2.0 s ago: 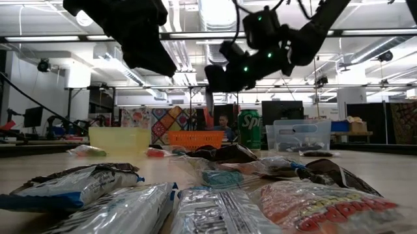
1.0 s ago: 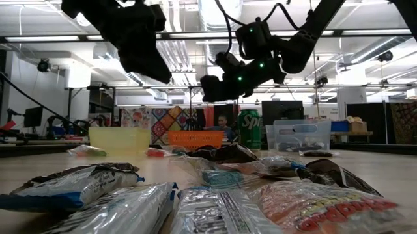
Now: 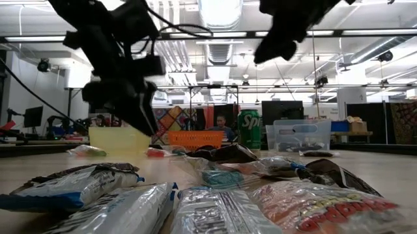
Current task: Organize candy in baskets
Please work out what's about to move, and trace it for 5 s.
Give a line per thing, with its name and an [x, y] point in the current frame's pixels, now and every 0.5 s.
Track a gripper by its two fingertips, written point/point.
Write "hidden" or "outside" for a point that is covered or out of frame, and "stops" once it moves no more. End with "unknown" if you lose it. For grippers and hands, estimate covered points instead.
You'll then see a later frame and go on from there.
dark brown candy packet: [79, 178] [79, 178] [79, 178] [79, 178] [79, 178] [79, 178] [78, 177] [69, 171] [63, 168] [71, 172] [75, 175]
robot's left gripper: [156, 131]/[151, 135] [157, 141]/[153, 147] [106, 149]/[87, 144] [66, 148]/[69, 133] [108, 120]/[118, 106] [94, 151]/[106, 145] [101, 164]/[114, 163] [97, 172]/[106, 174] [102, 162]/[102, 162] [106, 136]/[107, 136] [80, 152]/[91, 151]
robot's right gripper: [257, 57]/[257, 62] [279, 51]/[275, 59] [281, 53]/[277, 60] [283, 54]/[278, 61] [284, 56]/[279, 62] [289, 61]/[284, 66] [291, 62]/[285, 67] [290, 62]/[284, 67] [290, 62]/[284, 67] [290, 62]/[285, 67] [287, 60]/[282, 66]

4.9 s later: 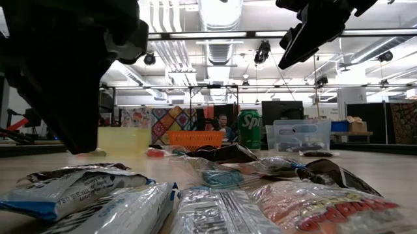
dark brown candy packet: [75, 175] [75, 175] [75, 174] [137, 134] [200, 95] [239, 70] [243, 66] [246, 63] [267, 82] [292, 108] [298, 129]
robot's left gripper: [80, 152]/[90, 151] [67, 178]/[75, 185] [74, 174]/[75, 175] [156, 92]/[156, 93] [219, 81]/[221, 82] [240, 71]/[243, 71] [248, 59]/[251, 59] [247, 59]/[251, 59] [227, 62]/[238, 63] [197, 60]/[202, 61] [171, 67]/[167, 63]
robot's right gripper: [288, 60]/[282, 66] [287, 59]/[281, 65] [287, 60]/[281, 66] [267, 59]/[265, 69] [255, 51]/[255, 60] [252, 53]/[253, 62] [251, 54]/[252, 62] [251, 58]/[251, 59] [260, 70]/[260, 70] [296, 103]/[297, 103] [298, 122]/[298, 122]

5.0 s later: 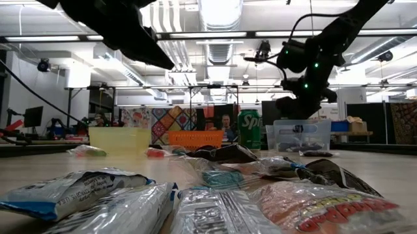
dark brown candy packet: [298, 129] [297, 143] stops
green candy in clear wrapper: hidden hidden hidden hidden hidden hidden hidden hidden hidden [106, 57] [119, 70]
robot's left gripper: [171, 67]/[167, 63] [164, 83]/[162, 82] [147, 92]/[141, 92] [63, 110]/[58, 101] outside outside outside outside outside [79, 80]/[79, 80] [125, 53]/[125, 53]
robot's right gripper: [298, 122]/[298, 122] [293, 118]/[299, 116] [275, 96]/[278, 97] [268, 87]/[271, 88] [268, 90]/[270, 92] [267, 89]/[269, 91] [267, 89]/[269, 91] [267, 89]/[269, 91] [267, 89]/[269, 91] [267, 89]/[269, 91] [263, 85]/[265, 87]

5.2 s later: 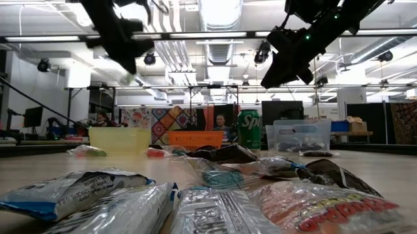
green candy in clear wrapper: [128, 78] [133, 117] [129, 133] [129, 144] hidden hidden hidden hidden hidden hidden hidden
robot's left gripper: [134, 74]/[134, 74] [136, 115]/[136, 115] [132, 128]/[132, 128] [134, 127]/[132, 128] [142, 109]/[142, 109] [155, 96]/[155, 94] [176, 57]/[175, 56] [179, 46]/[179, 45] [182, 51]/[182, 50] stops
robot's right gripper: [263, 85]/[265, 86] [262, 90]/[264, 91] [263, 99]/[265, 100] [263, 99]/[265, 100] [261, 96]/[263, 98] [275, 91]/[276, 95] [389, 85]/[387, 93] outside outside outside outside

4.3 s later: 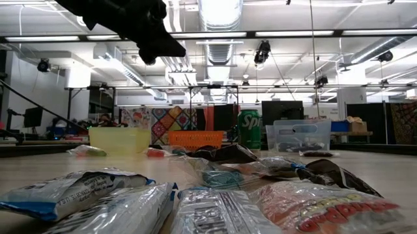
tan candy in clear wrapper: hidden hidden hidden hidden [407, 117] [313, 69] [230, 60] [210, 89] hidden hidden hidden
robot's left gripper: [183, 53]/[183, 51] [183, 53]/[183, 52] [183, 54]/[183, 52] [183, 53]/[183, 52] [186, 43]/[186, 42] [186, 35]/[186, 33] [169, 51]/[168, 48] [139, 81]/[138, 79] [129, 99]/[128, 98] [137, 100]/[136, 99] [152, 88]/[151, 87]
robot's right gripper: outside outside outside outside outside [312, 57]/[312, 57] [226, 55]/[226, 55] [208, 85]/[209, 85] [201, 99]/[201, 99] [202, 104]/[203, 104] [199, 96]/[205, 97]

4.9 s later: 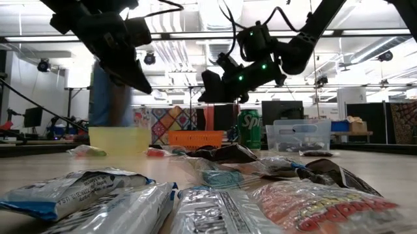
red candy in clear wrapper: [157, 153] [157, 153] [157, 153] [156, 152] [149, 137] [127, 120] [118, 133] hidden hidden hidden hidden
robot's left gripper: [149, 91]/[149, 89] [158, 103]/[155, 102] [161, 138]/[158, 142] [157, 154]/[155, 157] [148, 136]/[148, 136] [127, 110]/[127, 110] [119, 133]/[120, 133] [123, 127]/[127, 128] [138, 106]/[140, 105] [157, 78]/[157, 76] [163, 61]/[162, 57]
robot's right gripper: [200, 100]/[205, 100] [209, 77]/[214, 78] [229, 63]/[232, 66] [230, 64]/[233, 67] [230, 65]/[233, 69] [229, 64]/[233, 69] [230, 64]/[233, 69] [240, 77]/[244, 81] [304, 121]/[307, 121] [332, 152]/[331, 148] [321, 145]/[321, 142]

